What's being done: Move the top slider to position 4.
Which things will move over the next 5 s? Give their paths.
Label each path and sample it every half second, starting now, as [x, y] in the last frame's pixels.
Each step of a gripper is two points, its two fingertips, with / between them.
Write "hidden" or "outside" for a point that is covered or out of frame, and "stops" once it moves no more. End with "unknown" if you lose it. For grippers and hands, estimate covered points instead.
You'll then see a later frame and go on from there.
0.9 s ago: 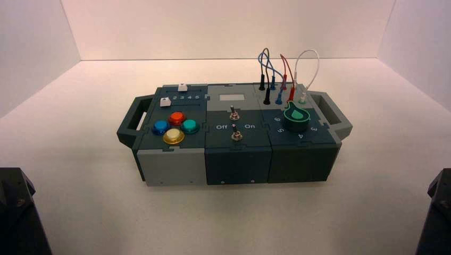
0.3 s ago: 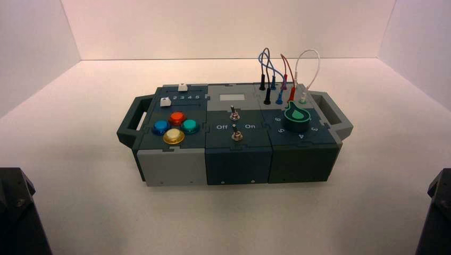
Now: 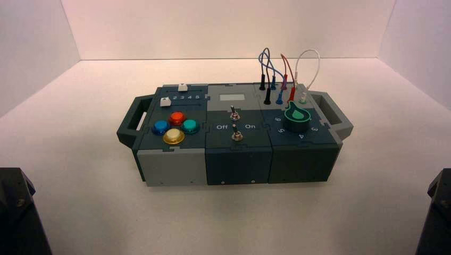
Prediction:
robot's left gripper: outside outside [123, 21]/[123, 21] [139, 52]/[139, 52] [153, 67]/[153, 67] [166, 74]/[166, 74] [174, 82]/[174, 82] [183, 85]/[183, 85] [184, 79]/[184, 79] [180, 64]/[180, 64] [176, 58]/[176, 58]
robot's right gripper: outside outside outside [299, 7]/[299, 6] [277, 26]/[277, 26] [274, 35]/[274, 35] [273, 38]/[274, 38] [277, 47]/[277, 47] [279, 42]/[279, 42] [282, 45]/[282, 45] [283, 43]/[283, 43]

